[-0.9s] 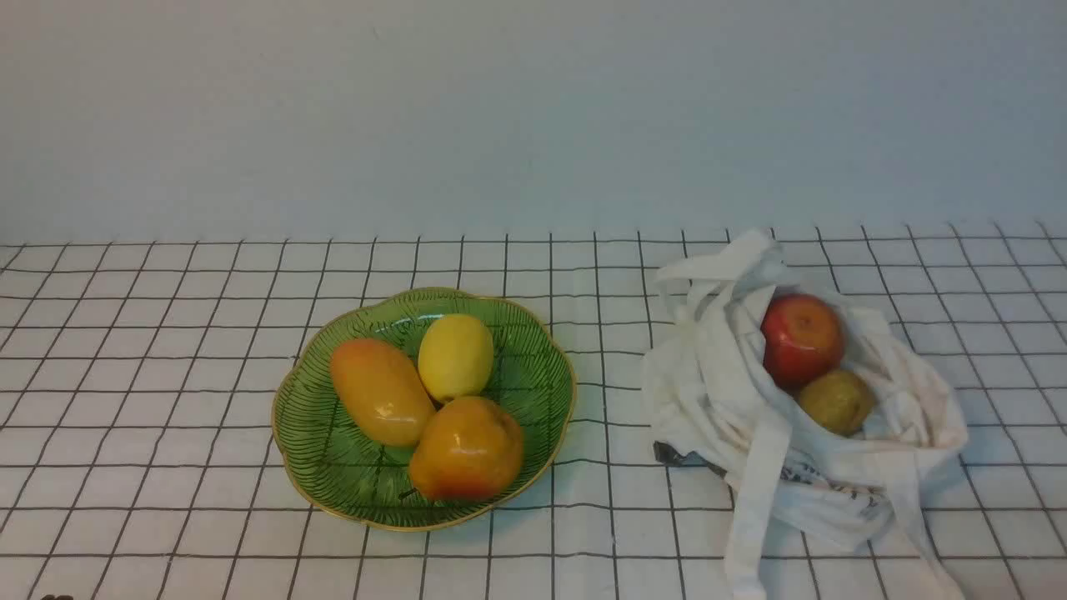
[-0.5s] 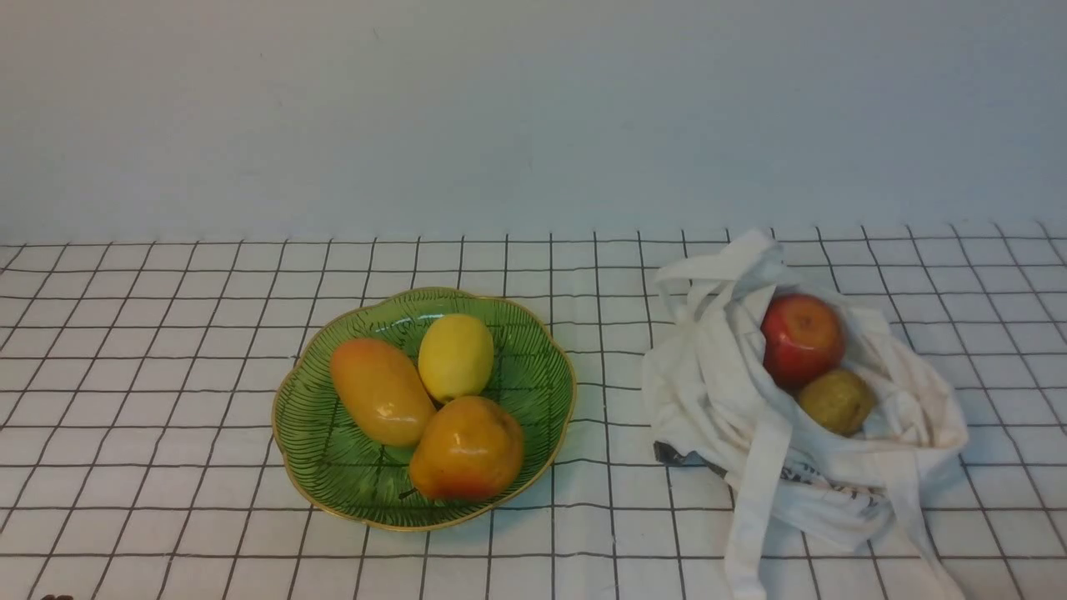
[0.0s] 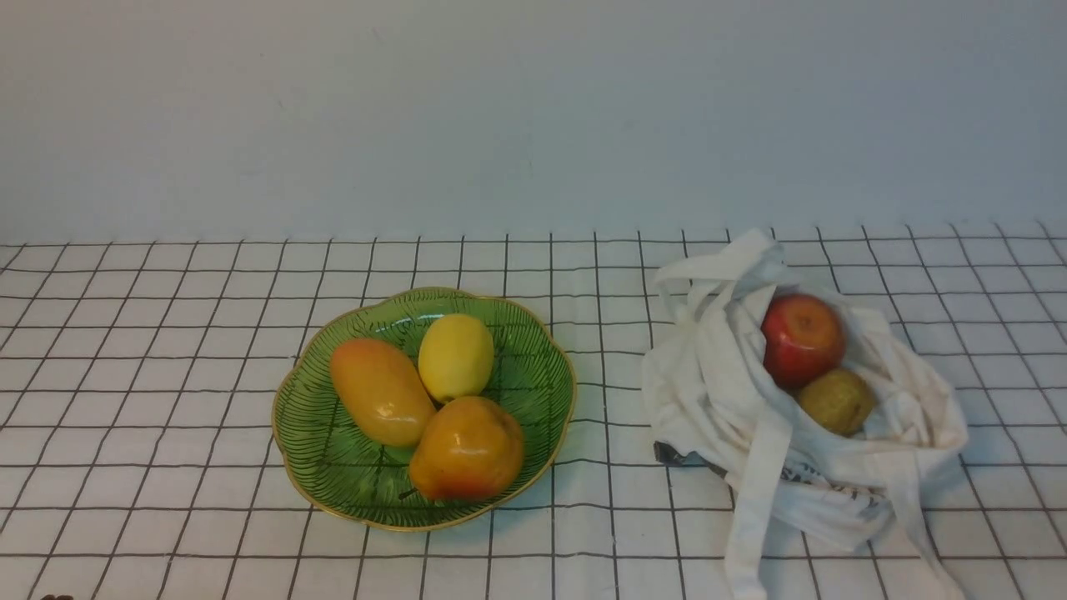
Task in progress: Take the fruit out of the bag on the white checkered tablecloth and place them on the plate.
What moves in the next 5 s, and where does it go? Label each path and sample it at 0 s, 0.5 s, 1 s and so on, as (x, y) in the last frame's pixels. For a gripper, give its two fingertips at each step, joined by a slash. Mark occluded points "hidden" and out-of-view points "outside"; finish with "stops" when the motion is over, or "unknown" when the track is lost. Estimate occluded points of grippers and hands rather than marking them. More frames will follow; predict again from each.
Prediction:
brown kiwi: (835, 403) (835, 403) (835, 403) (835, 403) (835, 403) (837, 402) (677, 311) (561, 332) (508, 384) stops
robot's right gripper: outside outside outside (944, 366)/(957, 368) (813, 378)/(876, 380) (814, 382)/(866, 382) (759, 235)/(815, 228) (511, 326)/(557, 306) (494, 366)/(558, 335) (749, 189)/(758, 185) outside

